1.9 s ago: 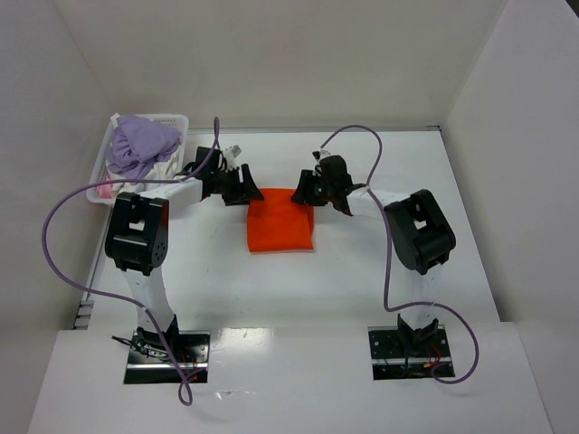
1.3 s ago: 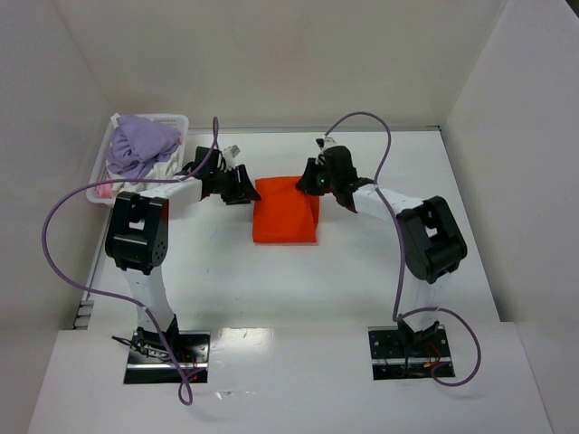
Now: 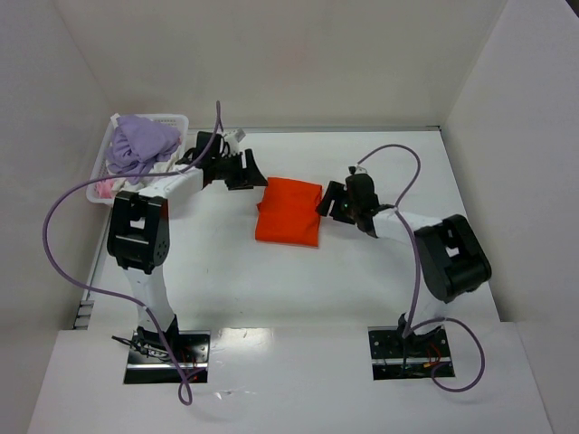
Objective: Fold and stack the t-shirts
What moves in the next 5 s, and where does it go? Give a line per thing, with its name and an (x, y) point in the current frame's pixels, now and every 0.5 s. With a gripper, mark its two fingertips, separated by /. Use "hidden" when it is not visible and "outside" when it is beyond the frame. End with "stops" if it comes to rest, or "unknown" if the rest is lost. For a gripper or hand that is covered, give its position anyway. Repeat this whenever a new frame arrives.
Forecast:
folded orange t-shirt: (289, 212) (289, 212) (289, 212) (289, 212) (288, 212) (287, 213) (285, 214) (281, 217) (277, 219) stops
robot's left gripper: (254, 187)/(268, 184) (296, 187)/(309, 189) (294, 192)/(308, 194) (294, 196)/(308, 197) (296, 193)/(310, 195) (300, 191)/(314, 192) (303, 192)/(313, 193) (304, 191)/(314, 191) (303, 192)/(314, 192) (287, 178)/(303, 179) (268, 200)/(269, 200)
robot's right gripper: (318, 208)/(335, 213) (326, 209)/(331, 211) (320, 216)/(328, 219) (314, 210)/(322, 213) (314, 214)/(317, 215) (314, 216)/(314, 216) (310, 215)/(311, 215) (301, 226)/(302, 226) (294, 235)/(305, 237) (327, 200)/(336, 204) (310, 209)/(311, 209)

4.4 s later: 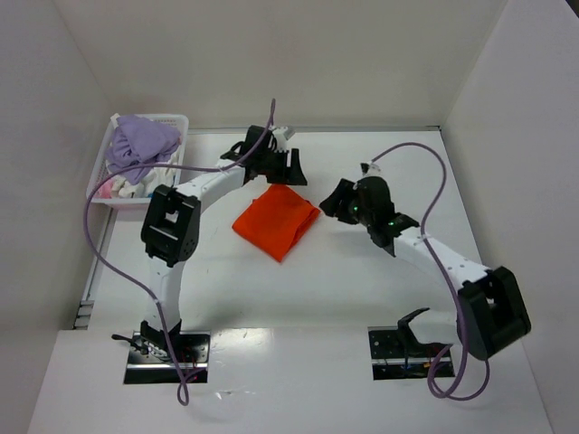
folded orange t-shirt: (275, 221) (275, 221) (275, 221) (276, 221) (276, 221) (276, 221) (277, 221) (280, 221) (290, 221) (295, 223) (296, 223)
robot's left gripper: (291, 182)/(306, 183) (268, 198)/(270, 198) (269, 207)/(270, 207) (267, 207)/(267, 207) (266, 204)/(267, 203) (246, 192)/(264, 191) (236, 219)/(256, 217) (244, 223)/(254, 222) (259, 231)/(265, 230) (264, 242)/(275, 242) (254, 230)/(274, 229)
robot's right gripper: (321, 205)/(333, 209) (315, 211)/(315, 211) (294, 201)/(295, 201) (303, 216)/(303, 216) (316, 216)/(316, 216) (317, 190)/(321, 191) (316, 217)/(320, 218) (314, 224)/(317, 225) (312, 222)/(315, 223) (313, 207)/(329, 213) (314, 219)/(337, 228)

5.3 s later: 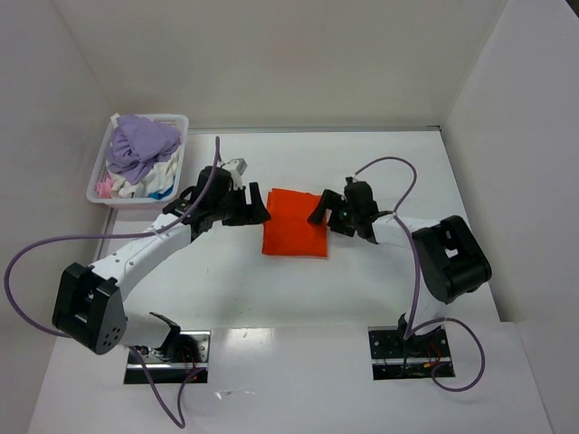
folded orange t-shirt: (296, 223) (294, 222) (296, 211) (327, 183) (362, 169) (388, 168) (413, 167) (415, 167) (417, 167) stops
robot's left gripper: (248, 218)/(270, 217) (243, 214)/(264, 212) (242, 213)/(263, 210) (236, 211)/(257, 208) (232, 214)/(253, 212) (234, 212)/(255, 209) (235, 213)/(255, 210) (232, 213)/(252, 212) stops
robot's right gripper: (309, 220)/(330, 228) (305, 217)/(320, 223) (315, 214)/(315, 214) (350, 183)/(350, 183) (395, 162)/(396, 162) (433, 172)/(433, 172) (422, 168)/(442, 179) (388, 149)/(414, 157) (398, 178)/(412, 182) (408, 188)/(422, 192) (405, 182)/(429, 190)

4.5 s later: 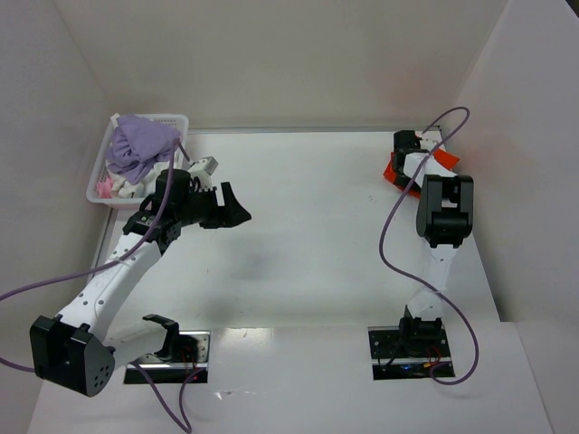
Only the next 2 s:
robot's left gripper: (230, 216)/(250, 215) (230, 216)/(250, 215) (226, 213)/(249, 212) (211, 188)/(238, 186) unknown
robot's right gripper: (410, 189)/(423, 193) (403, 179)/(428, 188) (381, 159)/(407, 171) (343, 158)/(368, 164) unknown

